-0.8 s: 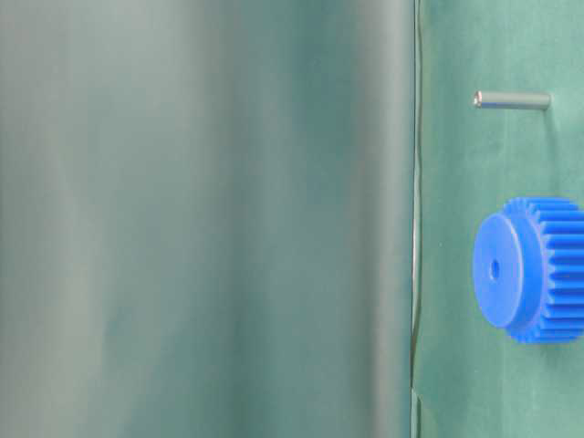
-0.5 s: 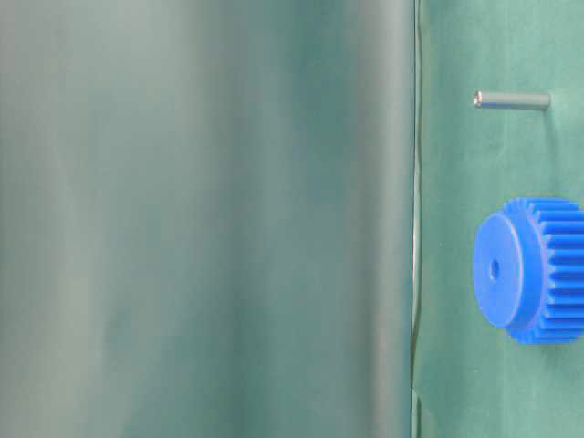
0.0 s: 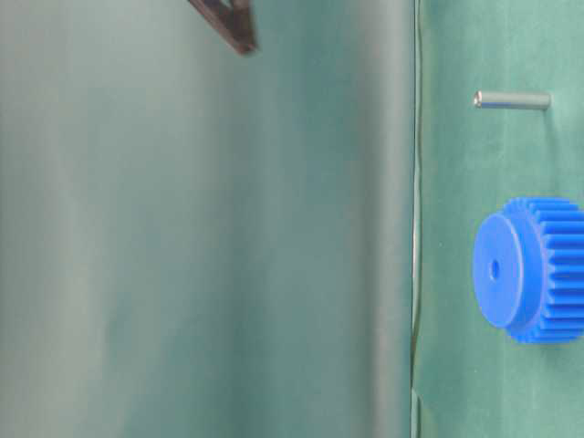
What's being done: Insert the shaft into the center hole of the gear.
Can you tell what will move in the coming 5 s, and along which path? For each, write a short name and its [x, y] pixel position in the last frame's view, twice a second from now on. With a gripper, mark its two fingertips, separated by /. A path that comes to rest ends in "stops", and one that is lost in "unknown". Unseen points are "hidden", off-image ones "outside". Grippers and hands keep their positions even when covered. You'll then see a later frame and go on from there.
silver metal shaft: [512, 100] [512, 100] [512, 100] [513, 100] [474, 137] [423, 183] [388, 224] [418, 244] [449, 263] [460, 275] [454, 281]
black robot gripper: [254, 50]/[243, 53] [434, 104]/[402, 109] [505, 104]/[466, 108] [497, 106]/[479, 109] [452, 142]/[441, 145] [399, 187]/[390, 189] [363, 228]/[355, 230] [393, 250]/[386, 252] [424, 272]/[417, 274] [435, 287]/[428, 289] [430, 294]/[422, 295]

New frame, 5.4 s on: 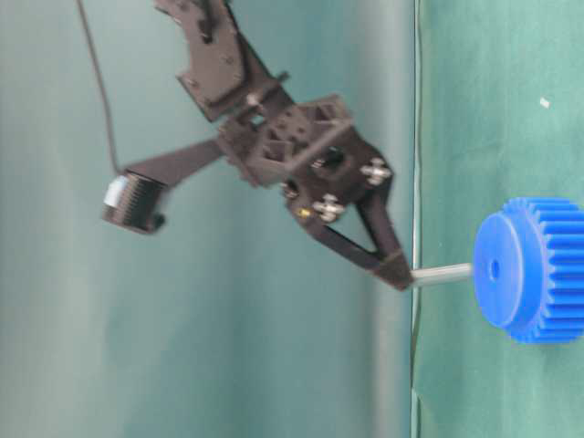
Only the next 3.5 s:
silver metal shaft: [436, 275] [437, 275] [438, 275] [439, 275] [457, 271] [506, 269] [517, 268] [517, 268]
black robot gripper: [408, 287]/[401, 287] [409, 286]/[402, 287] [410, 285]/[403, 287] [411, 285]/[403, 287] [429, 280]/[422, 282] [481, 277]/[473, 278] [495, 276]/[486, 276] [467, 274]/[455, 272]

